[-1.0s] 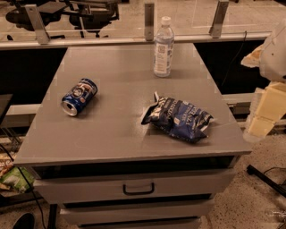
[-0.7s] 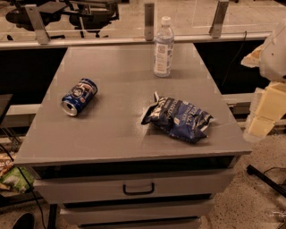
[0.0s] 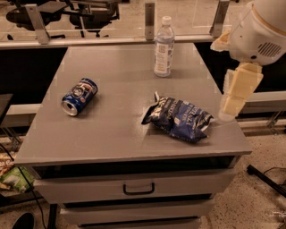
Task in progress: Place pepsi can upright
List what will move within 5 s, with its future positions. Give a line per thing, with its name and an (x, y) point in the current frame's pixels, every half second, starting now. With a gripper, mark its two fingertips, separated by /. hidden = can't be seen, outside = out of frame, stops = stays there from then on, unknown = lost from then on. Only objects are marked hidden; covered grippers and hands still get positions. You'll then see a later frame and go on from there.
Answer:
blue Pepsi can: (80, 97) (80, 97) (80, 97) (80, 97) (80, 97) (80, 97) (80, 97) (80, 97) (80, 97) (77, 93) (75, 89)
robot gripper with yellow fingers: (225, 119)/(212, 76) (197, 100)/(180, 62) (169, 87)/(148, 53) (147, 89)/(118, 61) (124, 91)/(88, 69) (118, 95)/(68, 80) (111, 99)/(54, 89) (107, 102)/(50, 96) (99, 106)/(56, 95) (92, 102)/(59, 90) (85, 98)/(63, 85)

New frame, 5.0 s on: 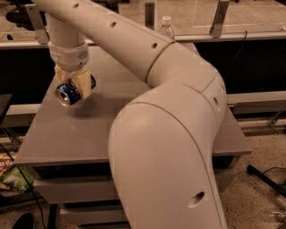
blue Pepsi can: (75, 89) (68, 77) (68, 71) (69, 69) (71, 68) (71, 72) (68, 76) (66, 79) (65, 81) (65, 83) (65, 84)
robot gripper with yellow fingers: (85, 98)/(63, 85) (76, 88)/(63, 73) (72, 85)/(63, 68) (69, 83)/(62, 67) (67, 82)/(63, 68) (64, 85)/(61, 71) (61, 88)/(58, 74) (58, 90)/(56, 76) (57, 91)/(55, 78) (57, 92)/(55, 80) (56, 93)/(55, 81)

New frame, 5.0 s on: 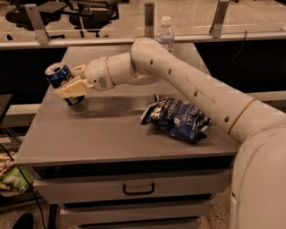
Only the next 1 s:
blue Pepsi can: (65, 84) (67, 86) (72, 88)
robot gripper with yellow fingers: (56, 93)/(55, 81) (57, 98)/(58, 79) (62, 109)/(67, 70)

